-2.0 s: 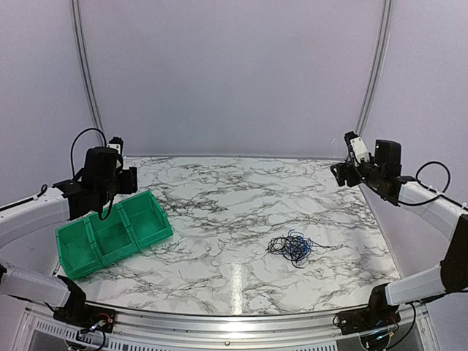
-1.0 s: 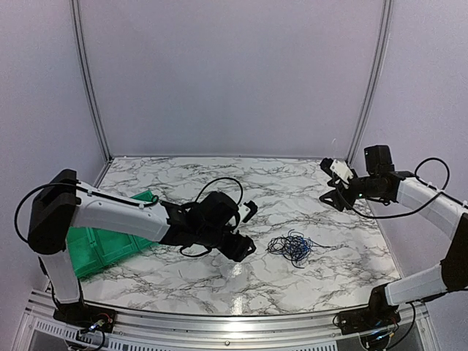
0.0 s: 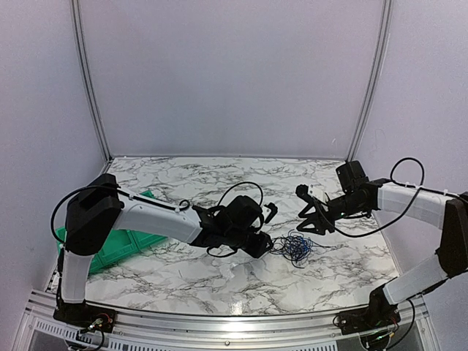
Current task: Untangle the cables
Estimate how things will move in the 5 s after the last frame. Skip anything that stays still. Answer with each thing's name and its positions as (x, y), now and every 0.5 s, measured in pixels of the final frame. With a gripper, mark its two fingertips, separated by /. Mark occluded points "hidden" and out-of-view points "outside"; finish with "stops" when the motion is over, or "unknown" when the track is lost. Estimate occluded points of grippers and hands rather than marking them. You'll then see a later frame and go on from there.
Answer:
black cable: (287, 246) (284, 246) (275, 236) (251, 202) (256, 209) (255, 214) (232, 168) (203, 124) (200, 113) (176, 118) (150, 109)
black cable: (293, 248) (293, 248) (295, 248) (296, 248) (295, 241) (291, 240) (291, 242) (297, 238) (310, 226) (317, 223) (327, 218)
blue cable: (298, 248) (298, 248) (298, 251) (297, 250) (296, 244) (296, 243) (294, 245) (298, 242) (313, 230) (319, 227) (333, 224)
robot's left gripper: (266, 243)/(272, 247) (260, 244)/(260, 244) (241, 221)/(241, 221) (196, 153)/(196, 153) (207, 162)/(207, 162) (222, 183)/(222, 183) (188, 108)/(189, 108) (110, 6)/(111, 6) (95, 2)/(96, 2) (64, 15)/(65, 15) (44, 13)/(44, 13)
robot's right gripper: (298, 229)/(300, 216) (290, 234)/(292, 219) (285, 240)/(287, 232) (288, 241)/(289, 238) (293, 219)/(295, 212) (273, 217)/(275, 201) (279, 241)/(281, 228) (281, 244)/(285, 232) (301, 228)/(310, 218) (305, 227)/(315, 216) (309, 224)/(322, 213)

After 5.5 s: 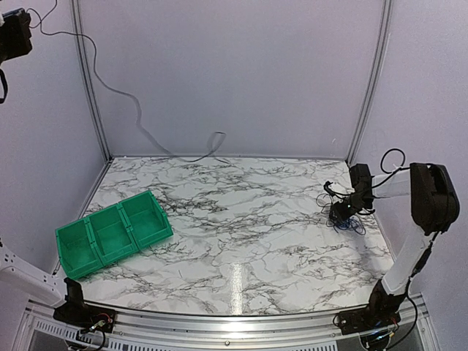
black cable: (126, 100) (28, 129) (73, 128) (72, 118) (109, 150) (167, 222) (167, 263) (167, 263) (167, 263) (167, 260) (164, 216)
black cable: (337, 213) (336, 214) (333, 221) stops
robot's left gripper: (30, 18)/(31, 18) (31, 29)/(31, 29) (80, 19)/(81, 19) outside outside (225, 149)/(226, 150) (203, 219)/(220, 245) (164, 256)/(181, 278) (162, 263)/(173, 279) (178, 278)/(180, 280) (198, 207)/(198, 207)
robot's right gripper: (331, 217)/(337, 213) (325, 218)/(332, 213) (305, 216)/(313, 202) (300, 220)/(305, 206) (298, 227)/(303, 214) (298, 229)/(304, 216) (299, 234)/(305, 222) (299, 235)/(304, 223) (298, 239)/(303, 227) stops

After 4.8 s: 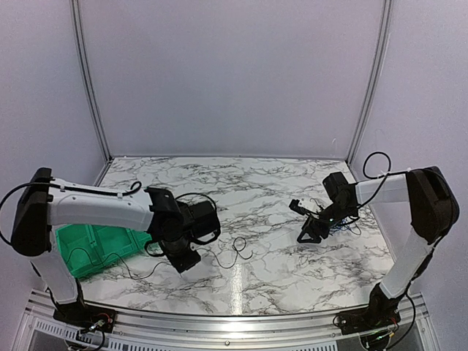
black cable: (167, 259) (173, 162) (187, 129) (193, 143) (186, 148) (157, 144) (149, 127) (143, 134) (136, 143) (131, 150) (136, 175)
robot's left gripper: (184, 262)/(184, 263) (188, 128)/(188, 128) (177, 69)/(178, 69) (192, 113)/(192, 113) (166, 100)/(166, 100) (138, 106)/(138, 106) (131, 81)/(131, 81) (123, 84)/(123, 84) (126, 88)/(126, 88) (131, 98)/(132, 98) (135, 139)/(136, 139)

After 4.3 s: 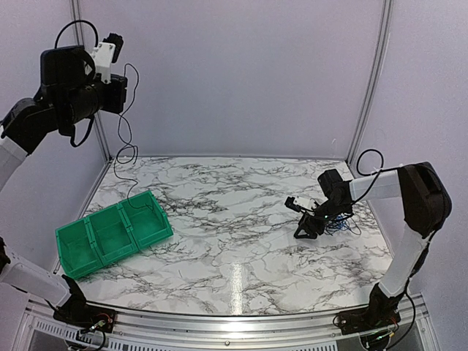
black cable: (129, 142) (134, 167) (138, 190) (137, 203) (141, 207) (151, 203) (160, 203) (160, 206) (144, 208) (132, 207) (140, 214)
robot's left gripper: (125, 82)/(125, 82) (136, 128)/(137, 128) (122, 142)/(122, 142) (119, 169)/(119, 169) (130, 176)/(130, 176) (152, 167)/(153, 167) (153, 174)/(154, 174) (159, 177)/(159, 178) (128, 190)/(128, 190) (111, 178)/(112, 178) (123, 193)/(123, 193)

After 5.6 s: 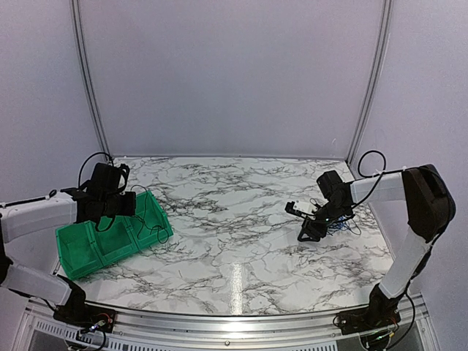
robot's left gripper: (131, 202)/(131, 202) (134, 212)/(135, 212) (112, 194)/(132, 194) (136, 208)/(149, 208) (129, 215)/(148, 219) (129, 214)/(137, 217) (141, 211)/(143, 211) (130, 206)/(141, 212) (138, 219)/(138, 219) (156, 218)/(156, 218) (144, 196)/(152, 199)

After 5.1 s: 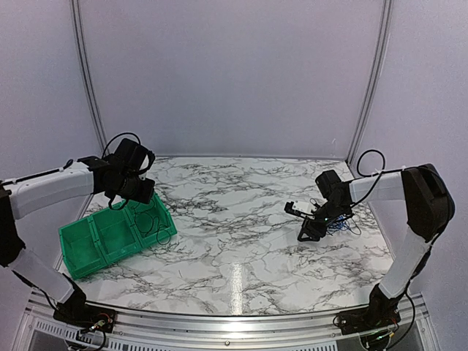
black cable: (151, 224) (151, 224) (151, 221) (152, 217) (153, 215) stops
black cable: (332, 220) (332, 220) (332, 220) (332, 220) (332, 220) (332, 220) (332, 220) (331, 220) (330, 220) (329, 216) (328, 204)
robot's left gripper: (142, 191)/(152, 194) (148, 215)/(161, 220) (151, 230)/(160, 233) (156, 224)/(156, 224) (158, 218)/(158, 218) (158, 210)/(158, 210) (152, 210)/(152, 210) (141, 200)/(154, 202) (168, 190)/(187, 197) (192, 193)/(214, 197) (221, 193)/(242, 200)
robot's right gripper: (300, 240)/(304, 228) (299, 239)/(303, 228) (299, 239)/(303, 228) (299, 239)/(303, 228) (299, 239)/(303, 228) (299, 239)/(303, 228) (299, 239)/(303, 228) (300, 224)/(304, 214) (321, 199)/(328, 191) (314, 201)/(318, 198) (319, 162)/(319, 162)

